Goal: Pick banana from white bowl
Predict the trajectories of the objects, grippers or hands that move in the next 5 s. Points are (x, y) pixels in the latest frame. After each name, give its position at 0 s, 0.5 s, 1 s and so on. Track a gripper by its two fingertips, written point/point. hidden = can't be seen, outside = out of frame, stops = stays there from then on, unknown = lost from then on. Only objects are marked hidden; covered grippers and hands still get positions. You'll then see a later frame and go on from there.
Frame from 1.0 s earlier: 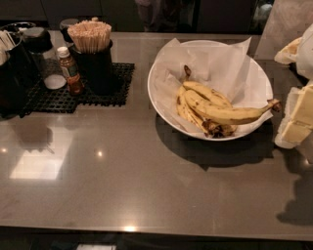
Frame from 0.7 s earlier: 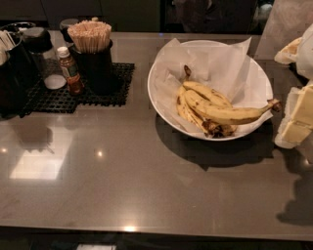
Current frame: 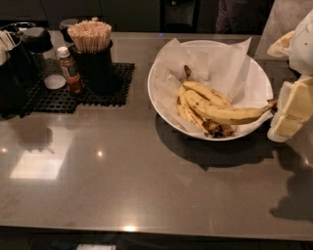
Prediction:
robot gripper: (276, 138)/(270, 53) (267, 140)/(263, 63) (261, 145)/(259, 77) (253, 148)/(251, 83) (244, 149)/(240, 84) (237, 152)/(233, 86) (233, 156)/(231, 91) (231, 160)/(232, 95) (228, 158)/(233, 98) (229, 145)/(234, 104) (232, 133)/(234, 111)

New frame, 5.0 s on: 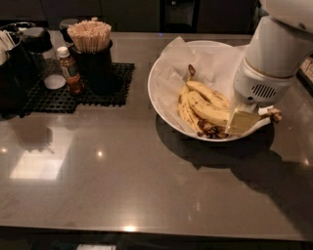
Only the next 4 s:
yellow banana: (229, 115) (231, 104) (240, 90) (265, 80) (280, 77) (281, 80) (269, 87) (232, 105) (212, 112)
robot gripper: (232, 133)/(234, 111) (233, 122)/(235, 100) (240, 109)/(241, 87) (266, 100)/(271, 72) (285, 100)/(290, 69) (290, 103)/(293, 72) (275, 108)/(279, 78) (240, 122)/(242, 95) (222, 127)/(221, 102)

